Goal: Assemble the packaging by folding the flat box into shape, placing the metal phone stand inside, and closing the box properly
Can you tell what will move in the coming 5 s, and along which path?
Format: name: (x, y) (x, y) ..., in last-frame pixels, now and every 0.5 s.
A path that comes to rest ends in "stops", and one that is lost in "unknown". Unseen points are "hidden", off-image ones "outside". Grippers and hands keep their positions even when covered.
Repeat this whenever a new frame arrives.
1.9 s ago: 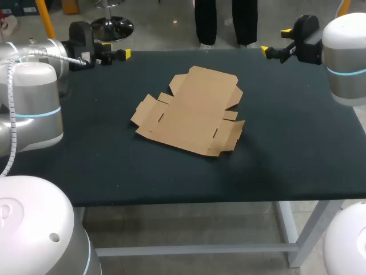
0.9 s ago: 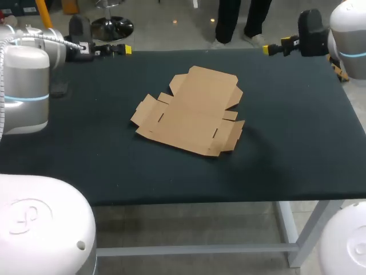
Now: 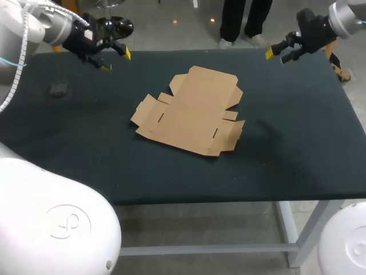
brown cardboard box blank: (192, 113) (192, 113) (192, 113) (192, 113) (192, 113) (192, 113) (192, 113) (190, 113) (184, 112) (182, 114) (181, 114)
robot's left gripper: (116, 60) (116, 64) (119, 73) (126, 87) (133, 94) (138, 101) (143, 105) (141, 104) (134, 109) (129, 117) (129, 109)
robot's right gripper: (278, 58) (279, 59) (277, 73) (274, 81) (271, 83) (271, 85) (271, 85) (271, 87) (271, 89) (271, 91) (268, 93)

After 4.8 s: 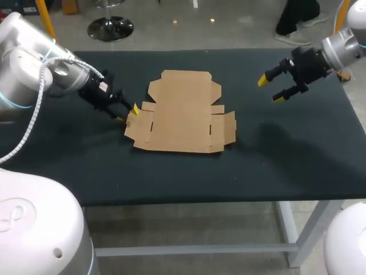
brown cardboard box blank: (181, 114) (181, 114) (182, 114) (182, 120) (181, 125) (182, 128) (181, 131) (181, 131) (181, 131) (183, 133) (183, 134)
robot's left gripper: (129, 115) (132, 108) (136, 110) (134, 115) (132, 120) (131, 126) (131, 128) (129, 126) (132, 127) (132, 131) (131, 133)
robot's right gripper: (270, 92) (265, 93) (264, 96) (264, 99) (263, 100) stops

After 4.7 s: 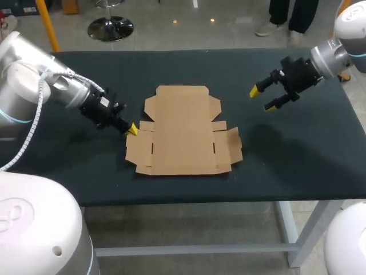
robot's left gripper: (132, 132) (130, 131) (124, 112) (117, 109) (119, 111) (120, 112) (124, 120) (127, 124) (130, 126) stops
robot's right gripper: (262, 102) (261, 102) (260, 100) (253, 105) (251, 106) (250, 106) (239, 113) (236, 116) (234, 120) (231, 122) (228, 124)

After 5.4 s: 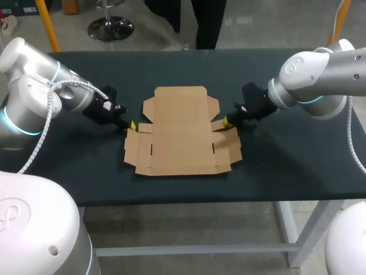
robot's left gripper: (131, 128) (134, 129) (135, 129) (138, 127) (140, 126) (144, 126) (149, 125) (152, 126) (155, 126) (157, 126) (157, 128)
robot's right gripper: (226, 125) (225, 125) (225, 125) (224, 125) (222, 124) (219, 123) (217, 123) (214, 123) (211, 124) (209, 126) (208, 126)

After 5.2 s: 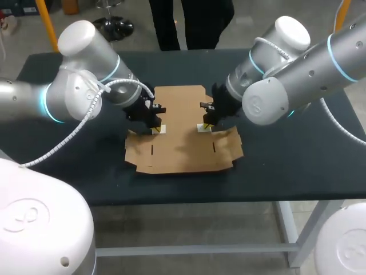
robot's left gripper: (157, 127) (150, 118) (142, 113) (133, 121) (125, 139) (117, 157) (115, 171) (116, 172) (118, 172) (123, 174) (121, 177)
robot's right gripper: (208, 125) (222, 118) (237, 112) (252, 117) (260, 132) (261, 147) (263, 159) (265, 161) (262, 163) (254, 165) (248, 167)

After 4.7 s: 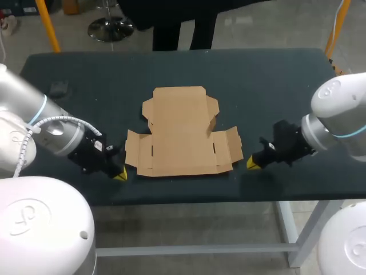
robot's left gripper: (122, 175) (121, 177) (122, 177) (123, 176) (125, 175) (131, 174) (134, 173) (137, 171) (138, 168) (139, 167) (141, 167)
robot's right gripper: (252, 166) (246, 168) (239, 168) (234, 167) (234, 167) (234, 167) (232, 167) (231, 166) (229, 165) (229, 163) (227, 162)

